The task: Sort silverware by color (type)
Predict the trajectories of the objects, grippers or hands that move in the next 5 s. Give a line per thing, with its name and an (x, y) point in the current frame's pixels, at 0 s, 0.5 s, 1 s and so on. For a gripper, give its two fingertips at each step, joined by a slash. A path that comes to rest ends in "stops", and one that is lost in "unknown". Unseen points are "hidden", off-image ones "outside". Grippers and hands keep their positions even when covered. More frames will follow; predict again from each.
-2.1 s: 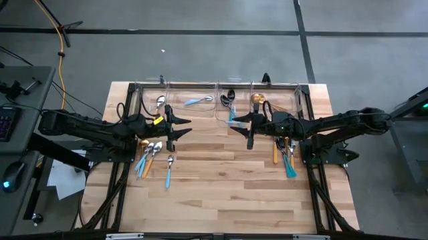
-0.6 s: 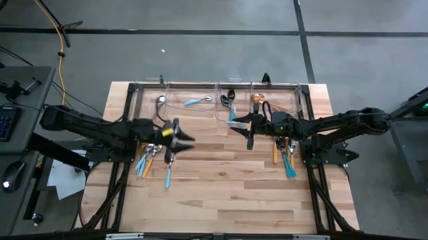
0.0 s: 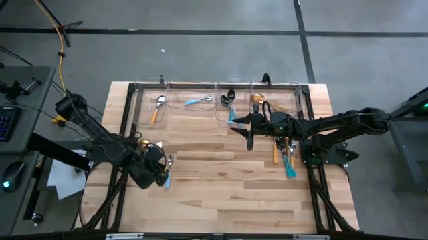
small silver spoon with light blue handle: (169, 171) hidden hidden hidden hidden hidden (177, 169) (188, 150) (200, 129) (202, 114) (196, 104)
robot's left gripper: (165, 166)/(169, 170) (167, 172)/(171, 176) (171, 172)/(175, 176) (174, 172)/(178, 175) (175, 172)/(179, 175) (172, 172)/(176, 175) (173, 172)/(173, 173) (185, 140)/(185, 140) (203, 119)/(203, 120) (205, 120)/(205, 121) (208, 105)/(208, 105)

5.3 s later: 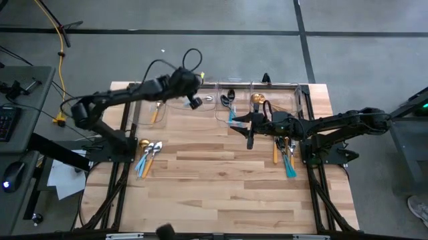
robot's left gripper: (197, 87)/(197, 87) (190, 98)/(190, 98) (191, 101)/(191, 101) (190, 99)/(192, 103) (191, 84)/(193, 89) (200, 113)/(201, 118) (195, 126)/(194, 132) stops
robot's right gripper: (231, 126)/(232, 120) (231, 126)/(232, 120) (231, 126)/(232, 120) (231, 126)/(232, 120) (231, 126)/(232, 120) (231, 126)/(232, 120) (231, 126)/(232, 120) (231, 126)/(232, 120) (232, 123)/(233, 117) (260, 137)/(265, 134) (274, 152)/(280, 150)

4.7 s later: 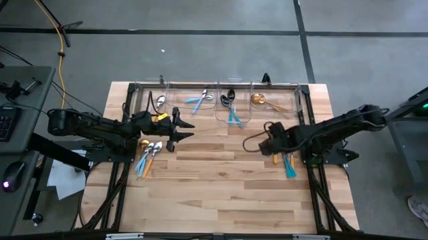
silver spoon with wooden handle: (275, 145) (275, 145) (275, 145) (272, 144) (267, 142) hidden (258, 149) stops
robot's right gripper: (269, 142)/(274, 139) (274, 154)/(280, 152) (274, 156)/(279, 154) (273, 153)/(273, 153) (269, 155)/(269, 155) (266, 159)/(267, 159) (263, 159)/(263, 159) (261, 160)/(264, 158) (258, 158)/(262, 155) (252, 145)/(256, 141) (252, 146)/(256, 142)

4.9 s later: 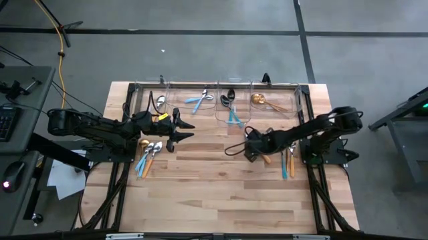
silver spoon with wooden handle: (258, 148) (257, 148) (254, 157) (229, 143) (223, 131) (221, 132) (213, 133) (212, 133) (208, 130) (190, 120) (181, 118)
robot's left gripper: (195, 128)/(195, 134) (195, 128)/(195, 134) (195, 128)/(195, 134) (195, 128)/(194, 134) (200, 128)/(199, 135) (213, 127)/(212, 133) (216, 130)/(216, 136) (217, 132)/(216, 137) (217, 134)/(217, 135) (193, 119)/(193, 120) (189, 120)/(189, 121)
robot's right gripper: (252, 146)/(256, 142) (253, 146)/(254, 145) (250, 158)/(250, 157) (222, 145)/(222, 145) (219, 128)/(219, 128) (219, 128)/(219, 128) (209, 131)/(209, 131) (209, 130)/(209, 130) (209, 130)/(209, 130) (213, 129)/(215, 122) (223, 125)/(226, 118)

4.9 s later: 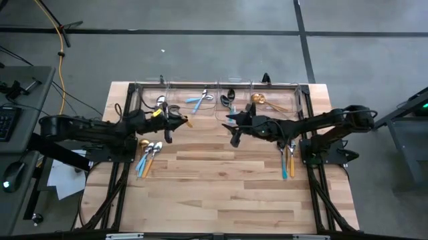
robot's left gripper: (188, 118)/(188, 119) (190, 124)/(190, 125) (190, 124)/(190, 125) (190, 124)/(190, 124) (190, 123)/(190, 124) (190, 123)/(190, 124) (190, 122)/(190, 123) (190, 122)/(190, 123) (190, 121)/(190, 122) (185, 99)/(185, 99) (153, 76)/(153, 76)

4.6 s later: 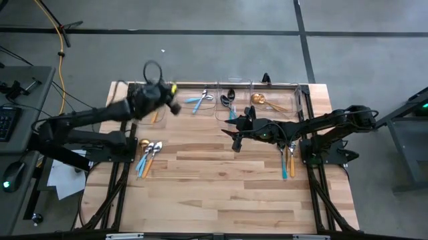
robot's left gripper: (177, 89)/(177, 90) (150, 80)/(151, 80) (152, 103)/(152, 103) (149, 112)/(149, 112) (150, 114)/(151, 114) (150, 113)/(151, 114) (149, 113)/(153, 114) (155, 97)/(160, 98) (161, 78)/(165, 80) (181, 106)/(182, 111) (181, 125)/(181, 131)

